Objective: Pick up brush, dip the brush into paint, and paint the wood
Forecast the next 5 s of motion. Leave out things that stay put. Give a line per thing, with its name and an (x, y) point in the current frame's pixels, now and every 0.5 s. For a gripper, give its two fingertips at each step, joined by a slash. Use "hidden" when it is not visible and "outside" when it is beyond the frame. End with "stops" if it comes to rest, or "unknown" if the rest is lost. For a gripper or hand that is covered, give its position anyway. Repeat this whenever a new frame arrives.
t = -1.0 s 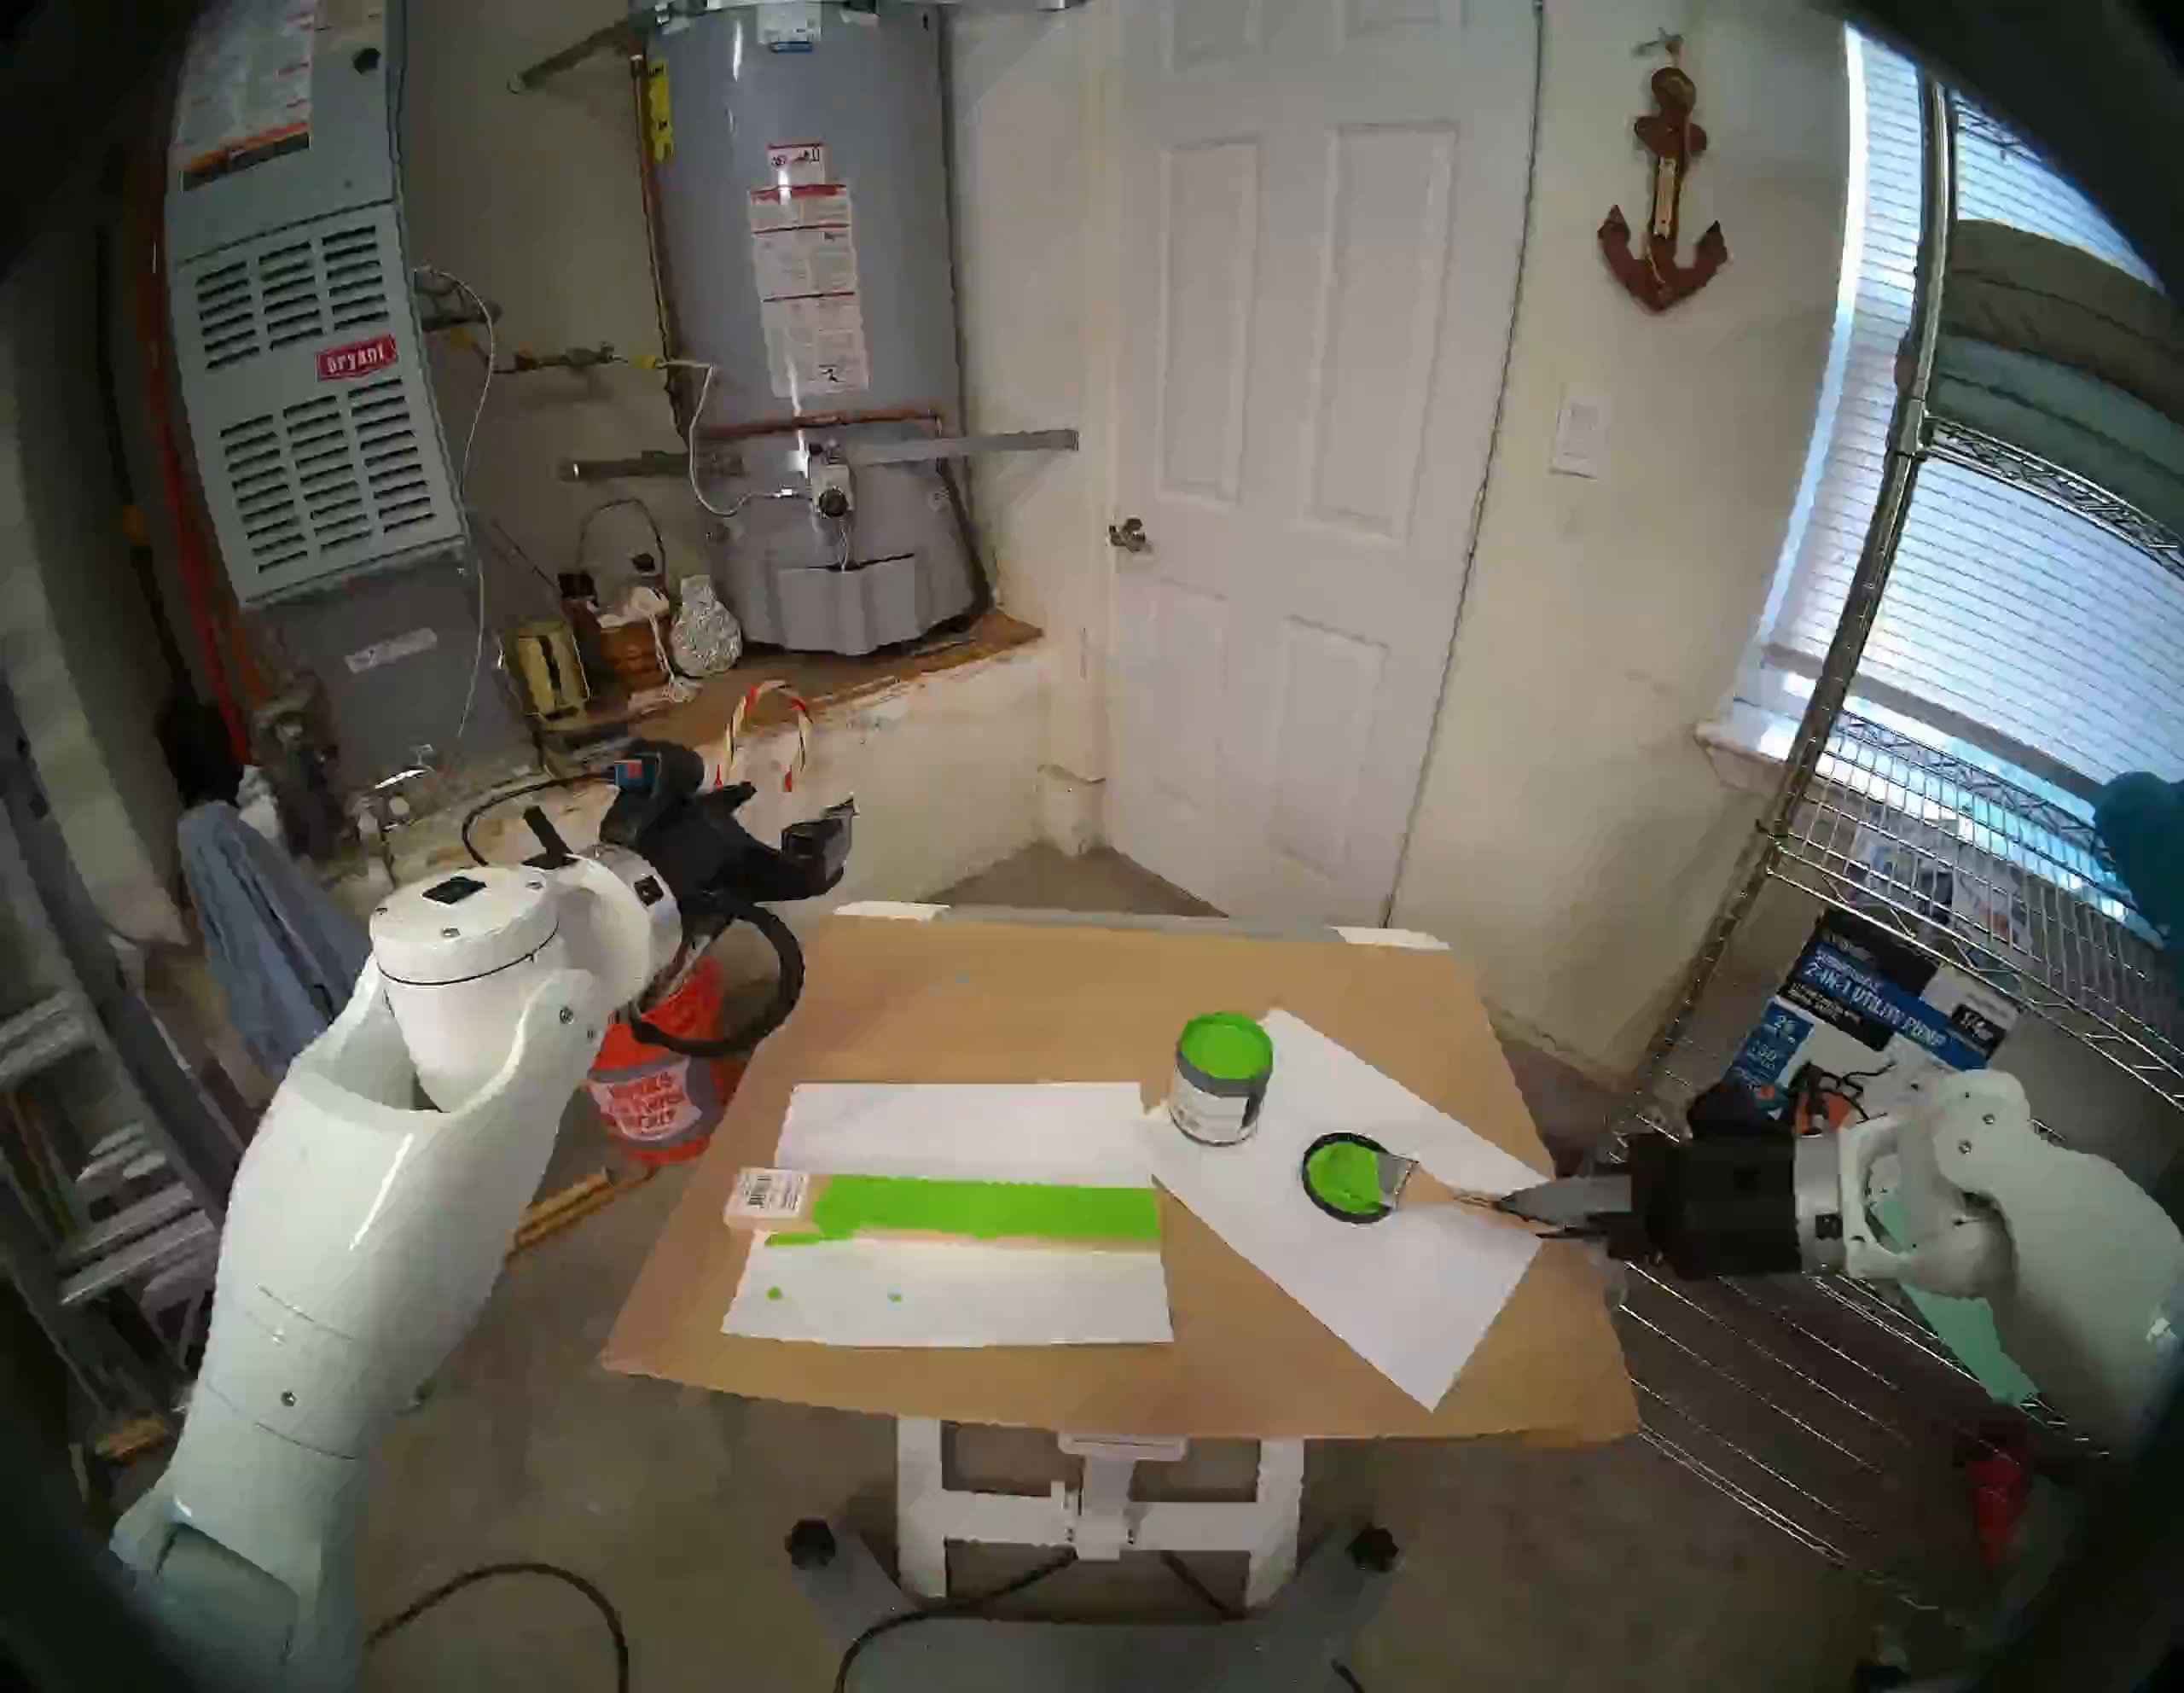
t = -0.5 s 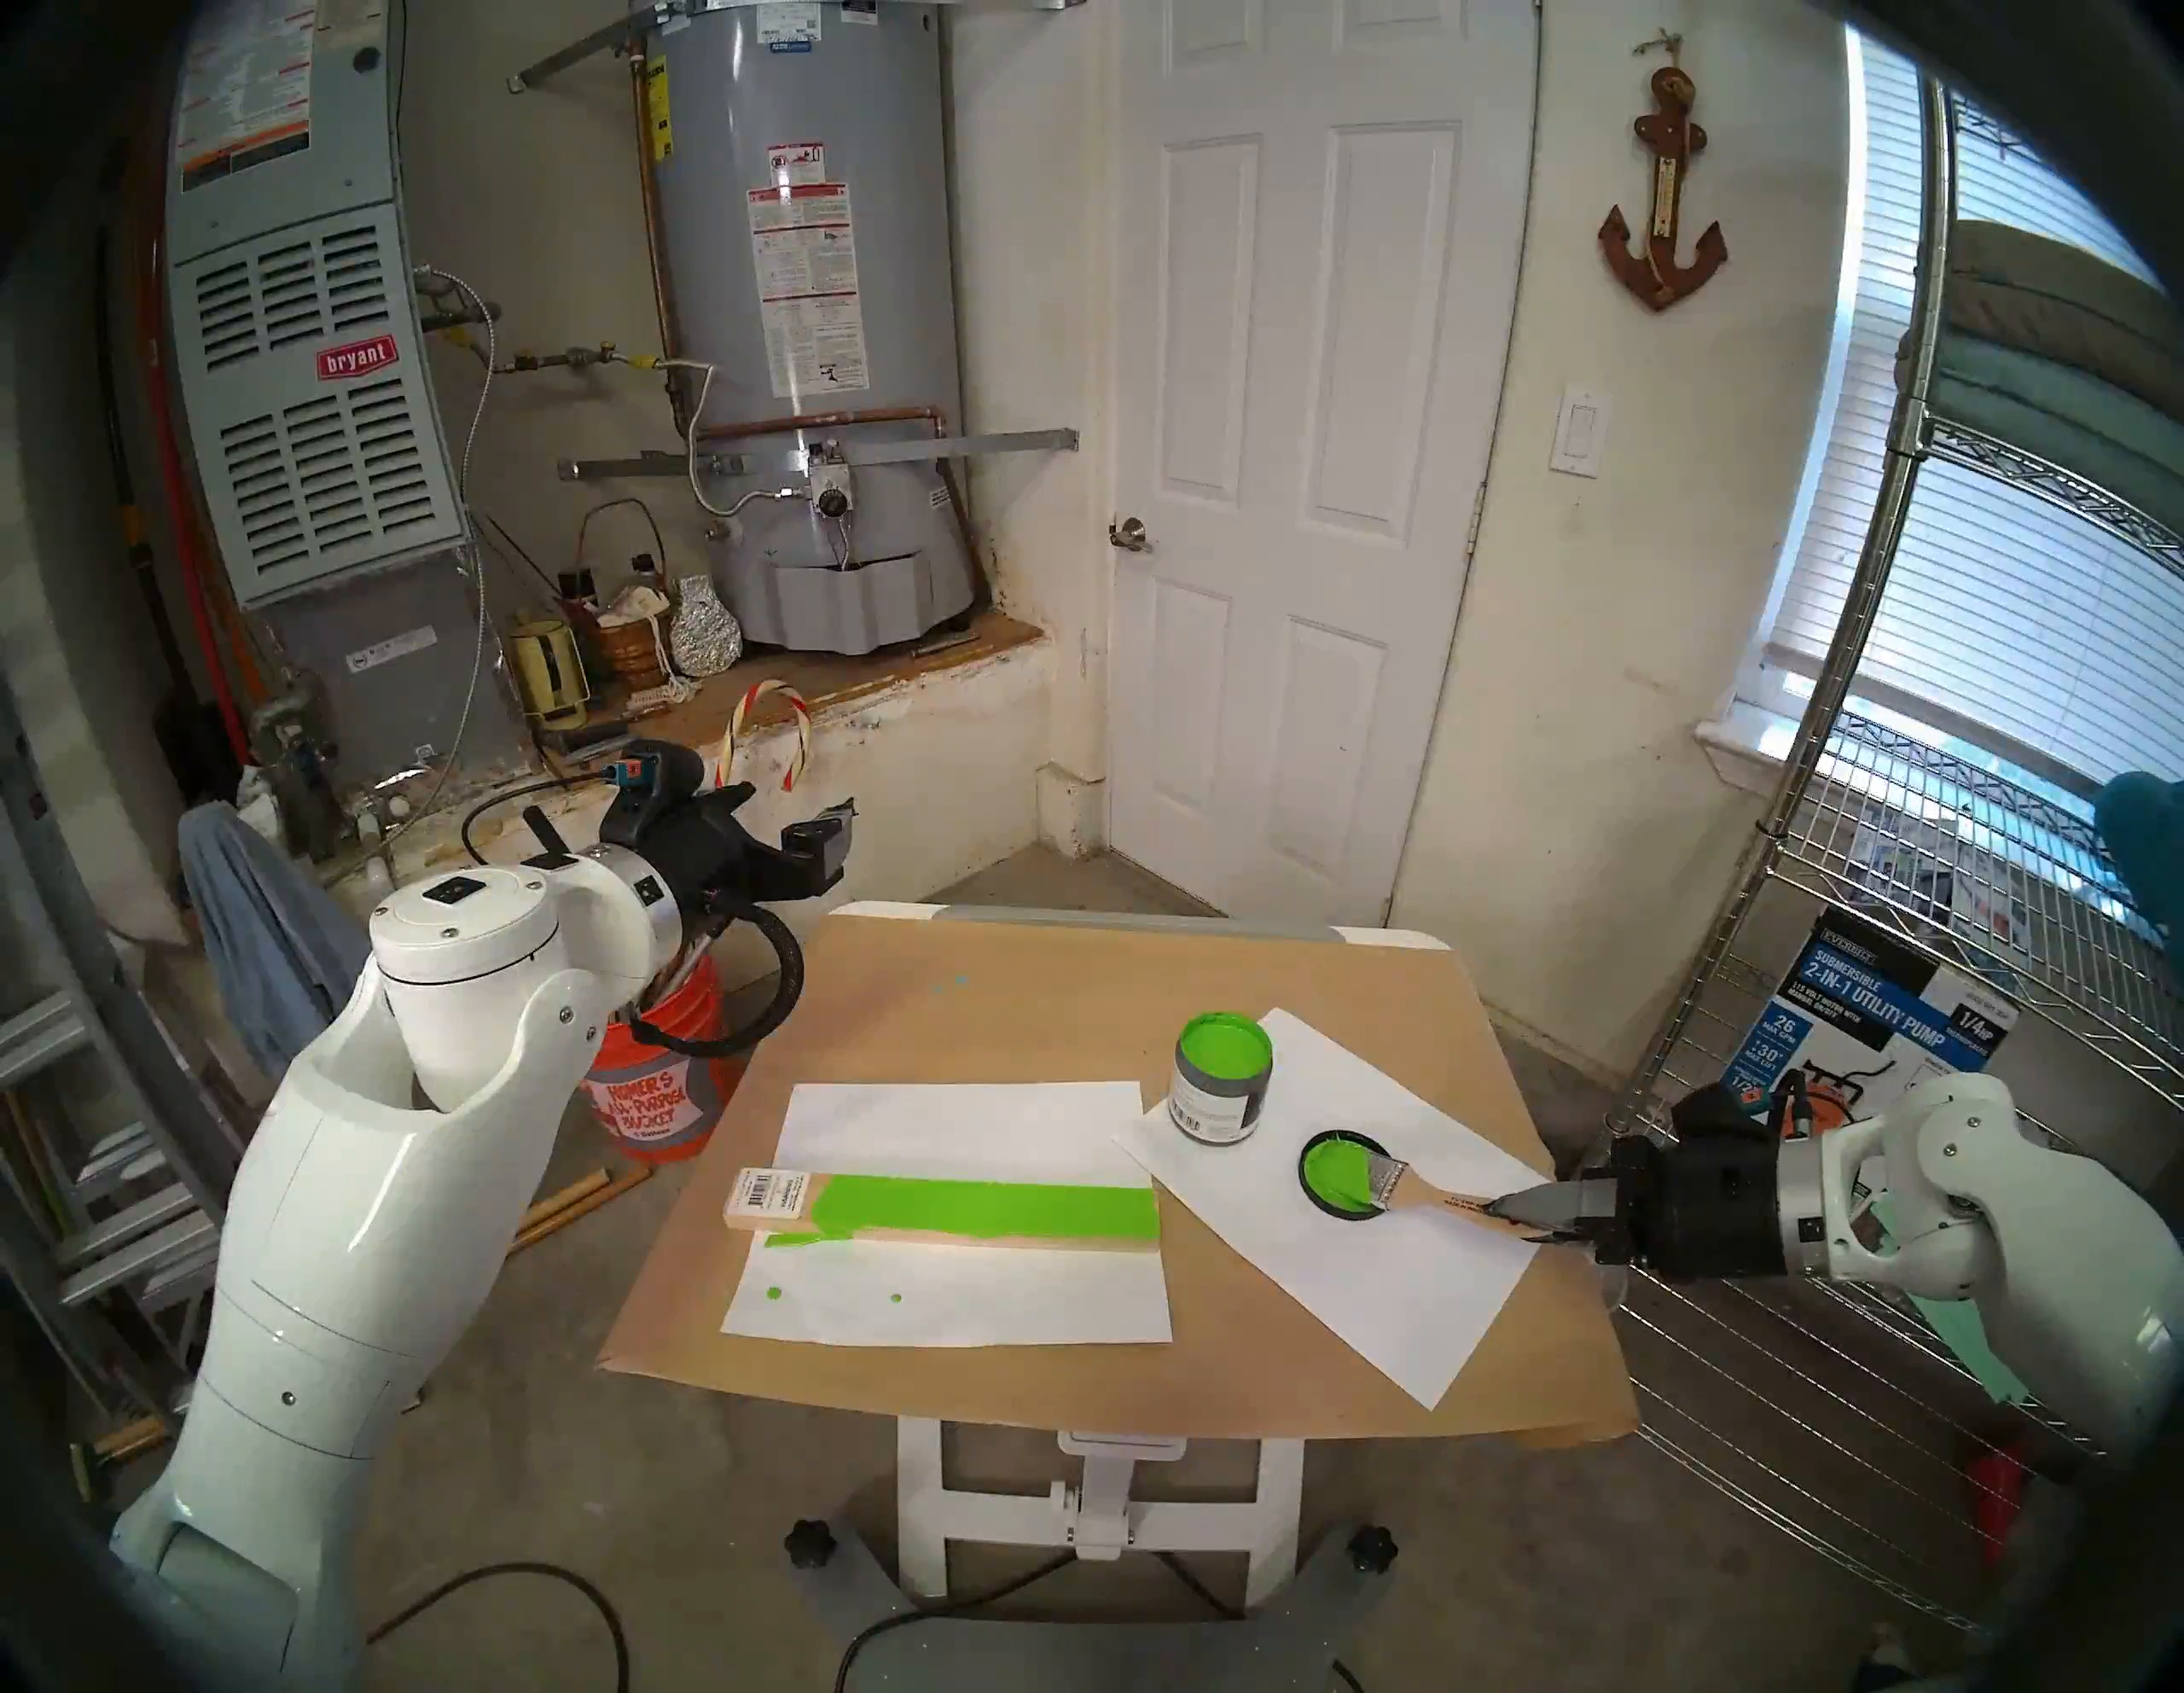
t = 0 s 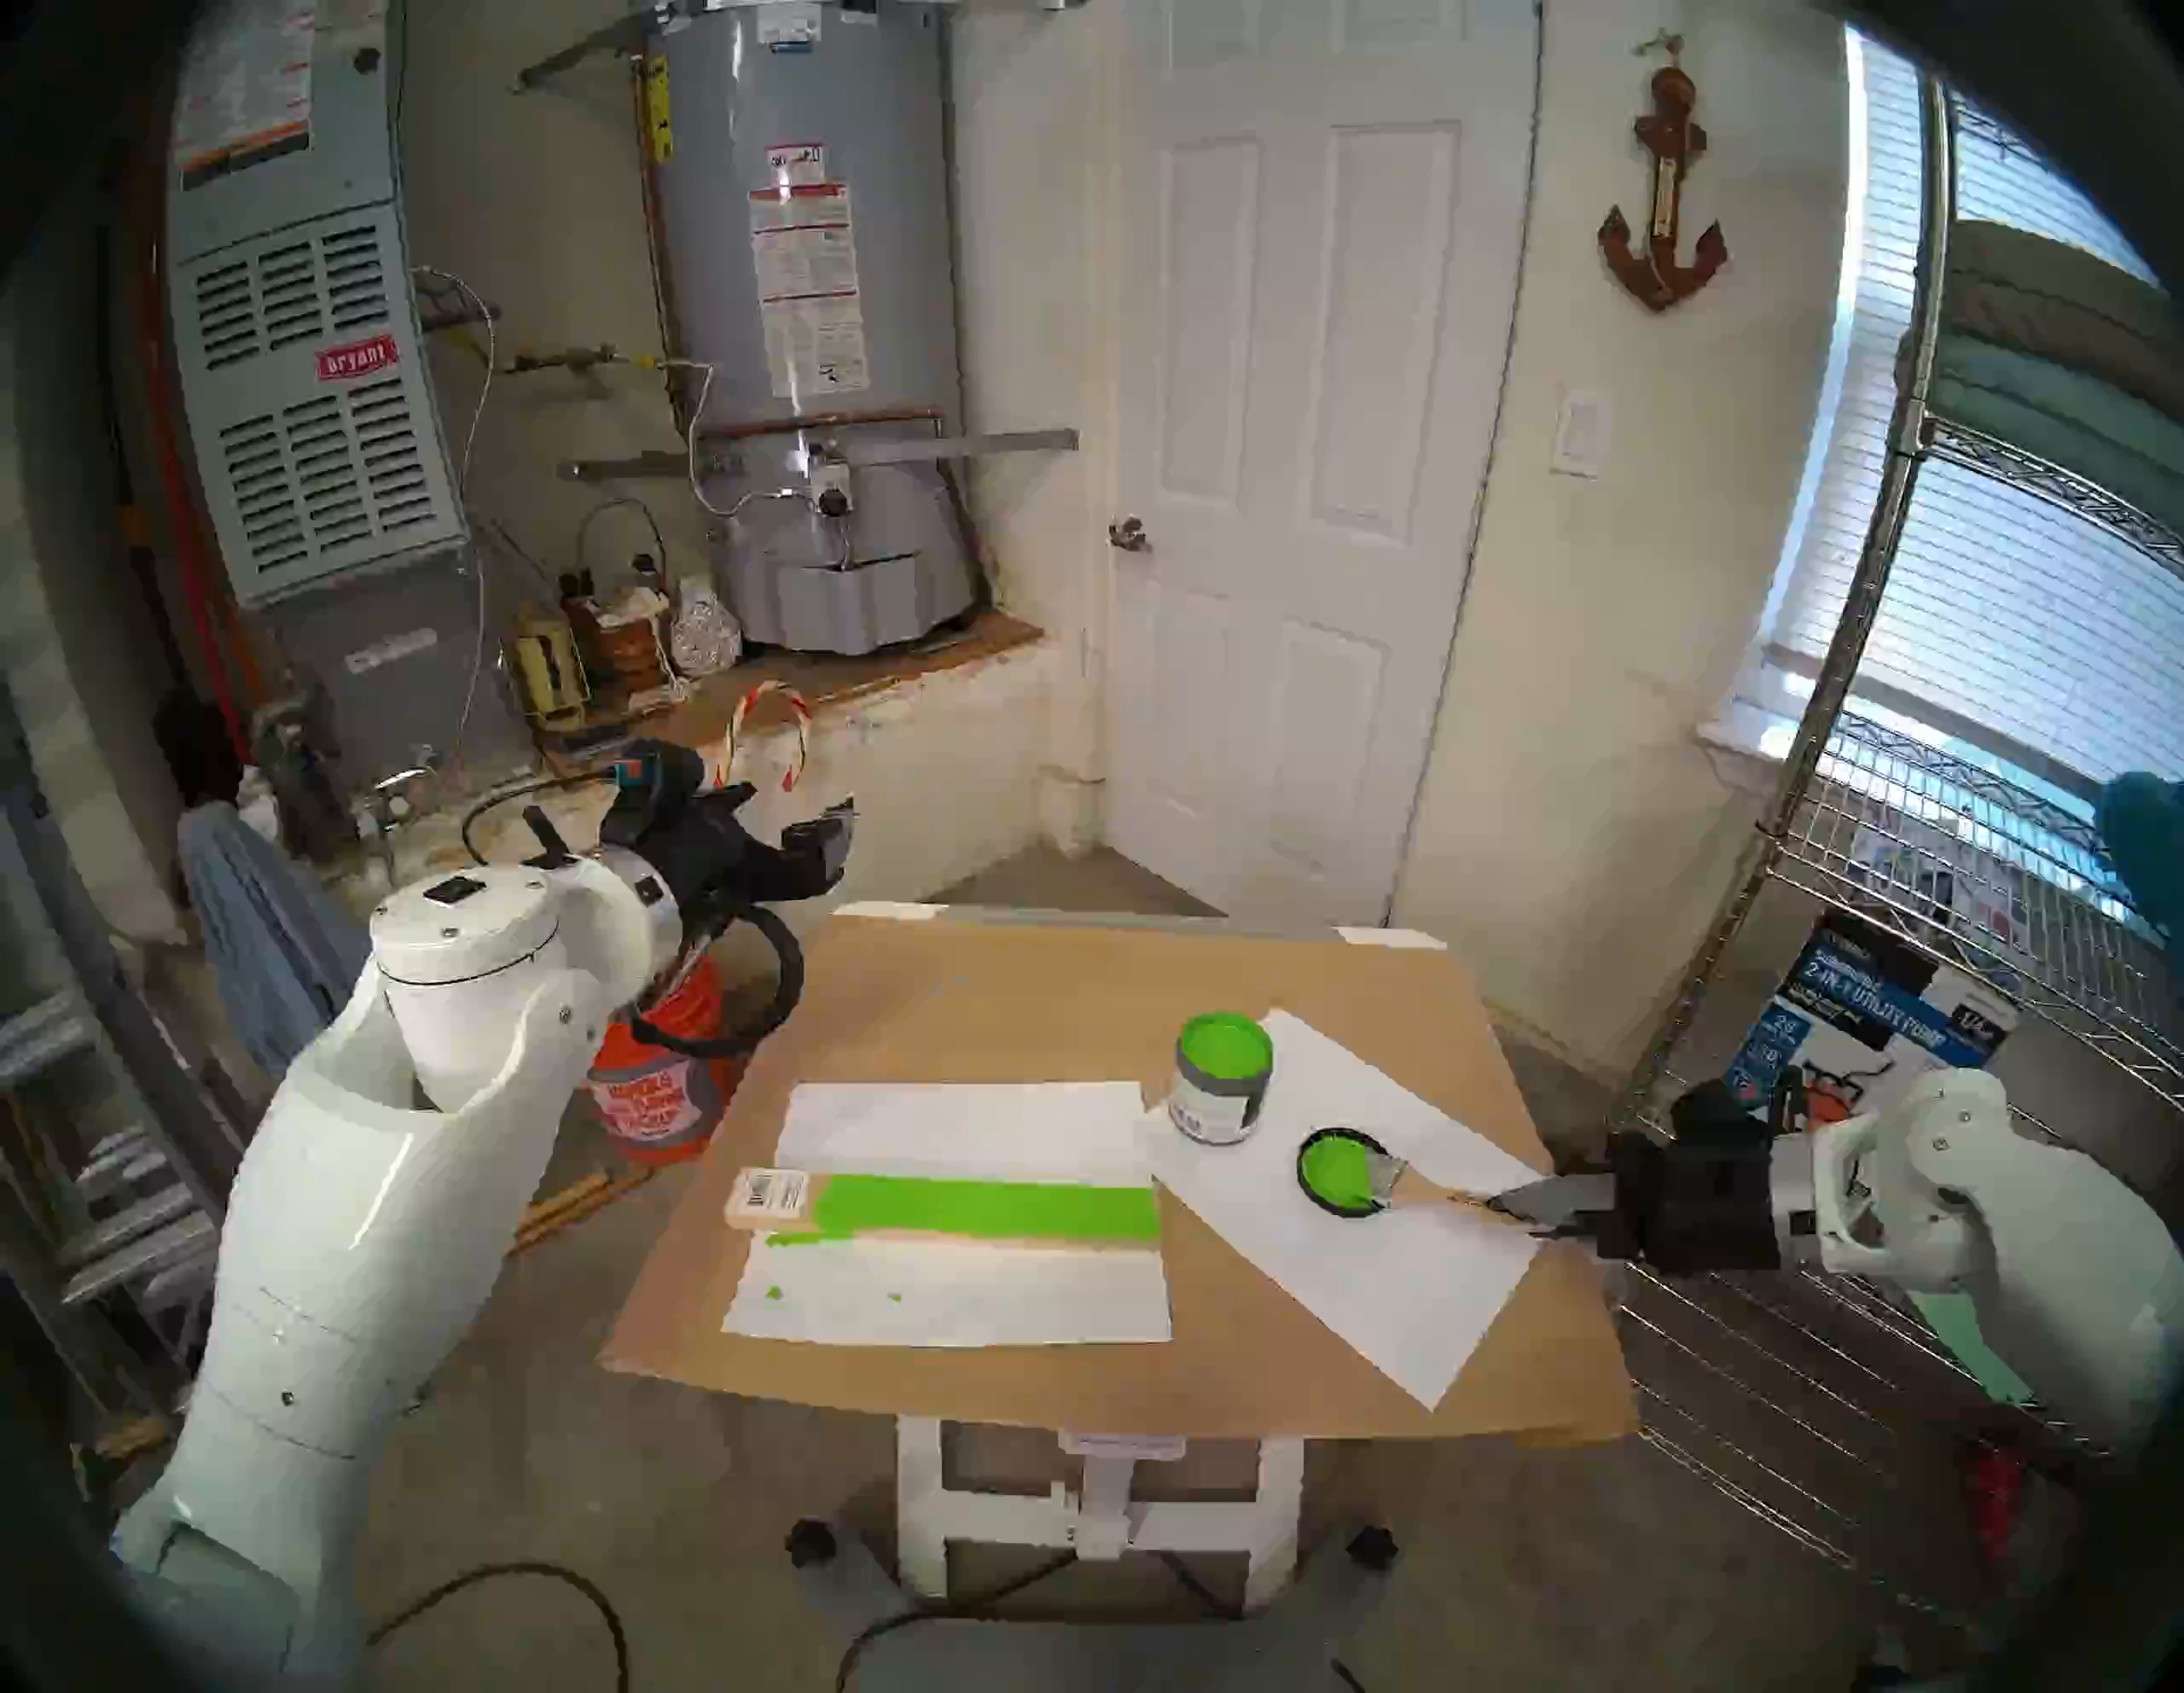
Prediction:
robot's right gripper: (1499, 1208)/(1497, 1207) (1507, 1206)/(1495, 1192) (1506, 1220)/(1492, 1203) (1496, 1221)/(1482, 1203) (1492, 1225)/(1475, 1203) (1507, 1231)/(1469, 1183) (1523, 1236)/(1478, 1182) (1572, 1216)/(1524, 1165) (1519, 1056)/(1481, 1002) (1391, 995)/(1355, 936) (1351, 957)/(1287, 923)

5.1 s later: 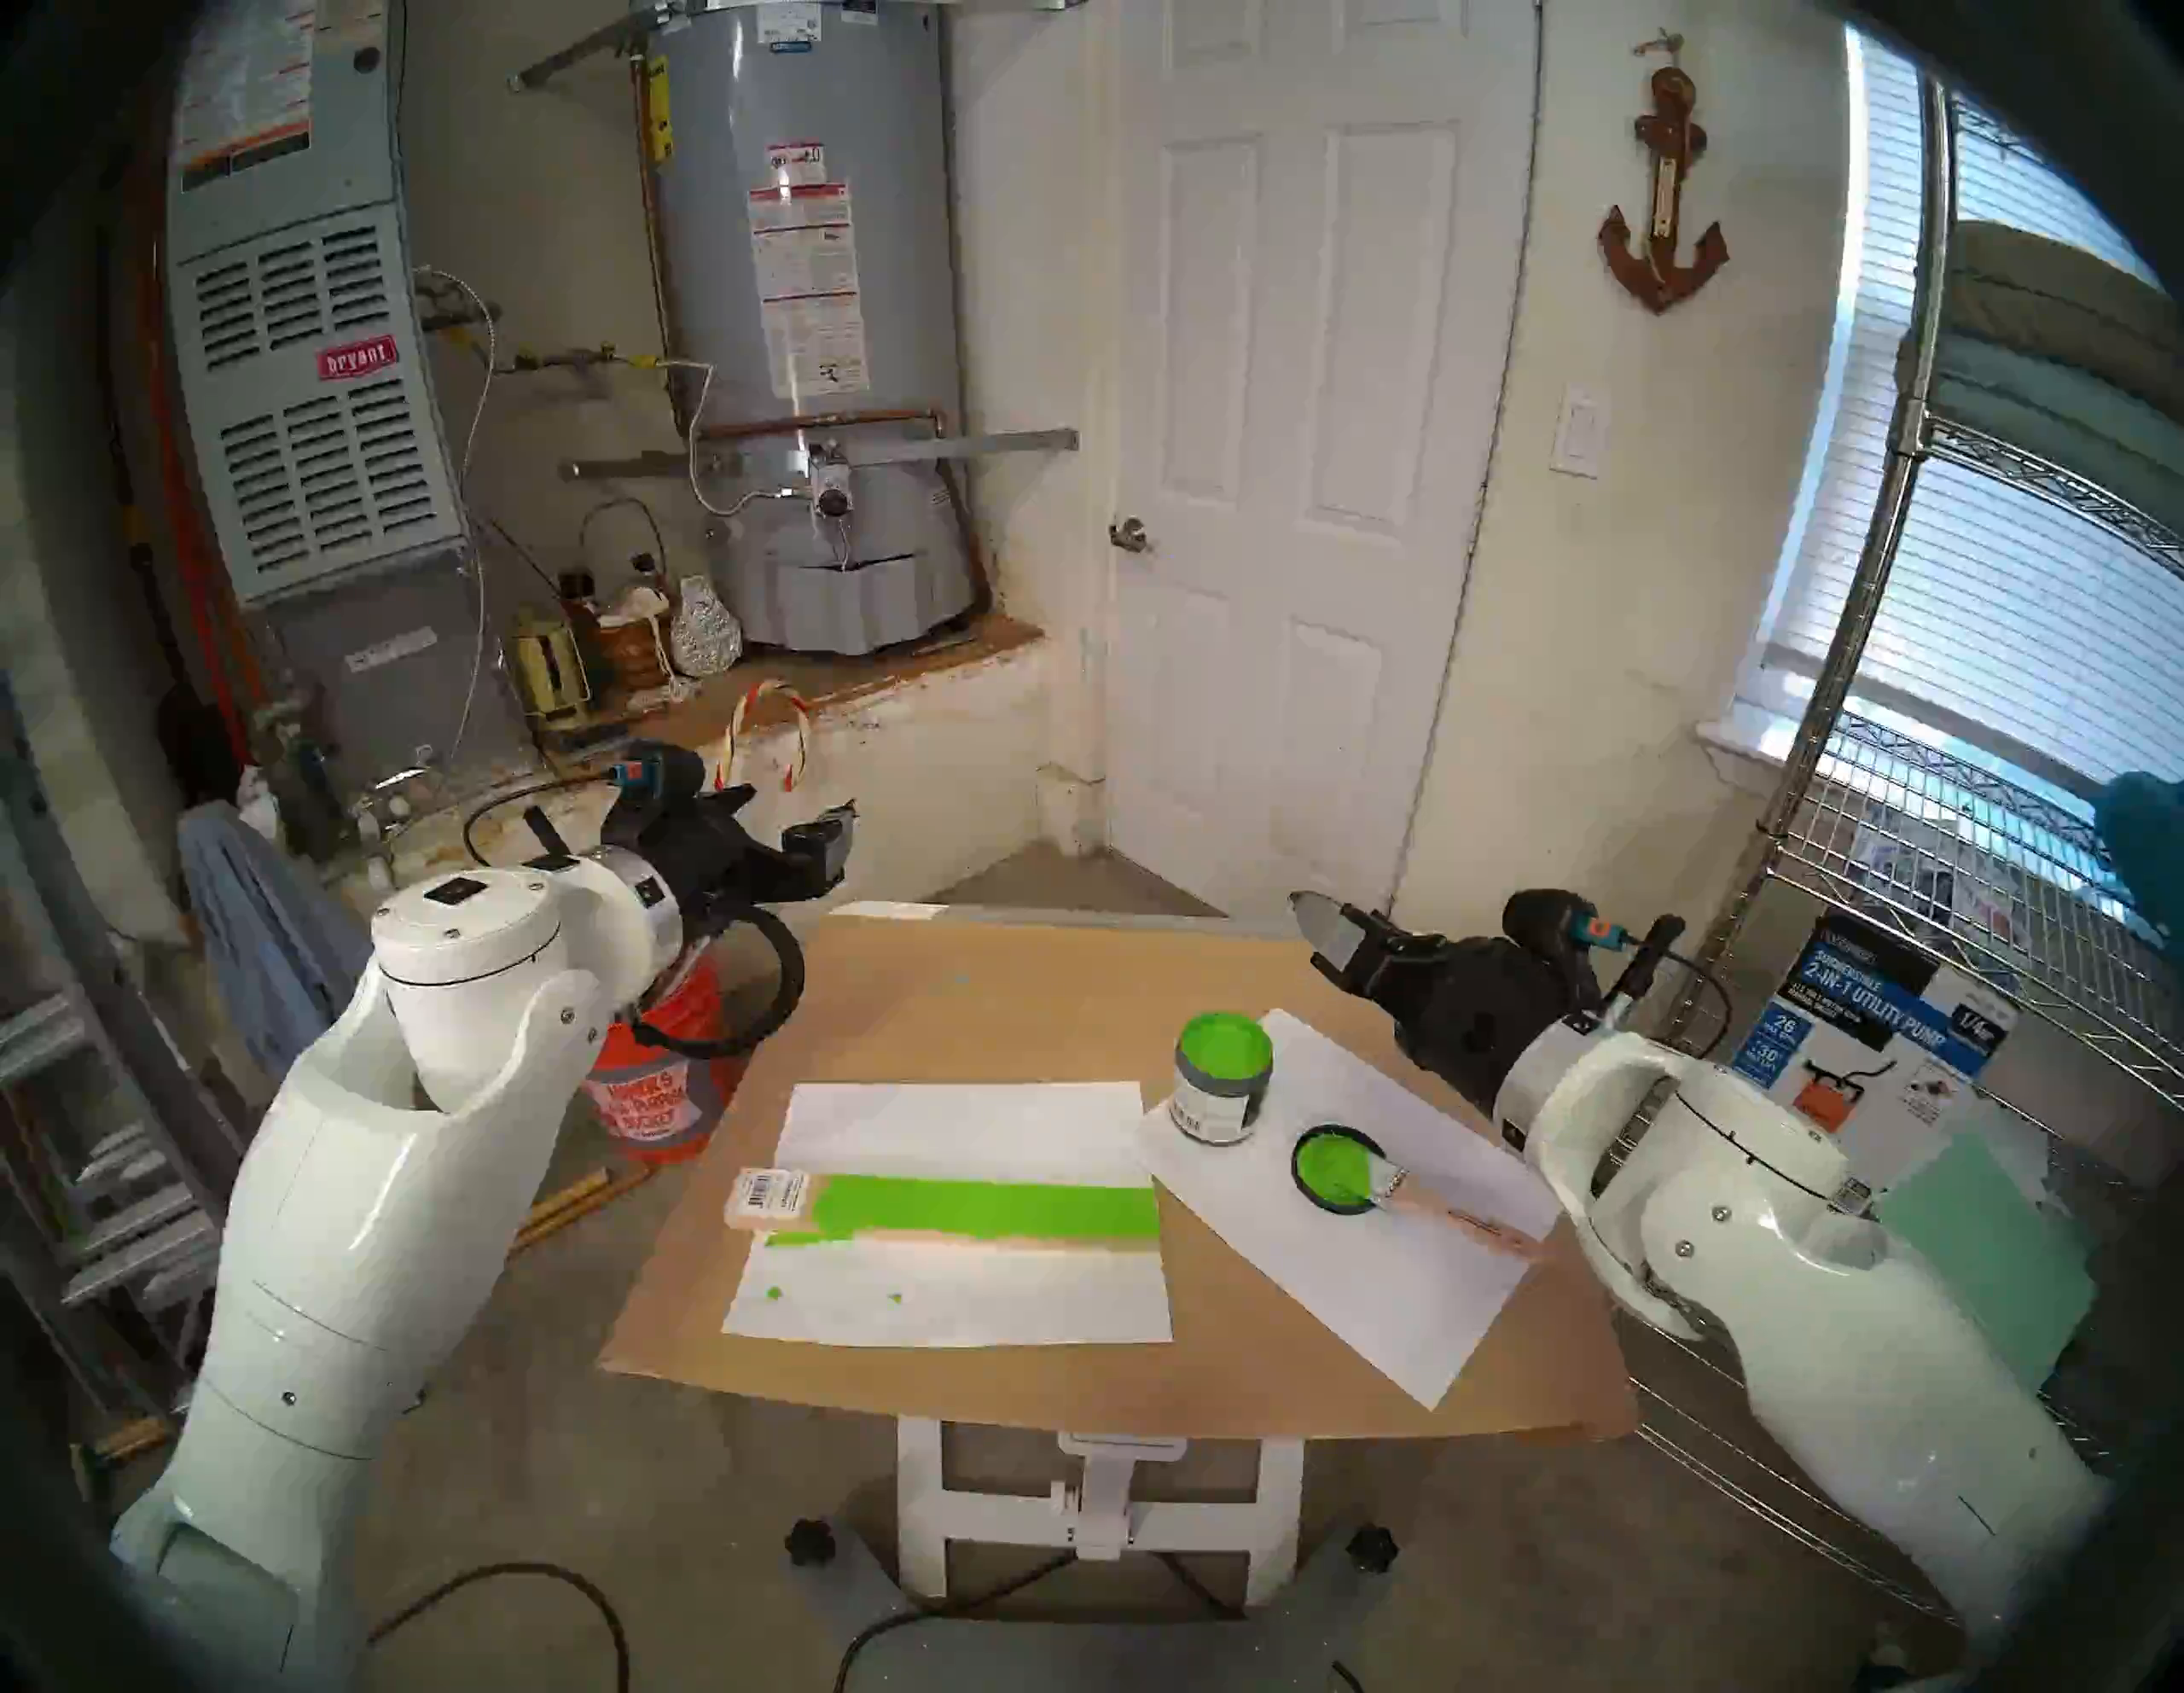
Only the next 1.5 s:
robot's right gripper: (1365, 924)/(1297, 897) (1393, 845)/(1299, 835) (1391, 821)/(1293, 811) (1395, 810)/(1297, 797)

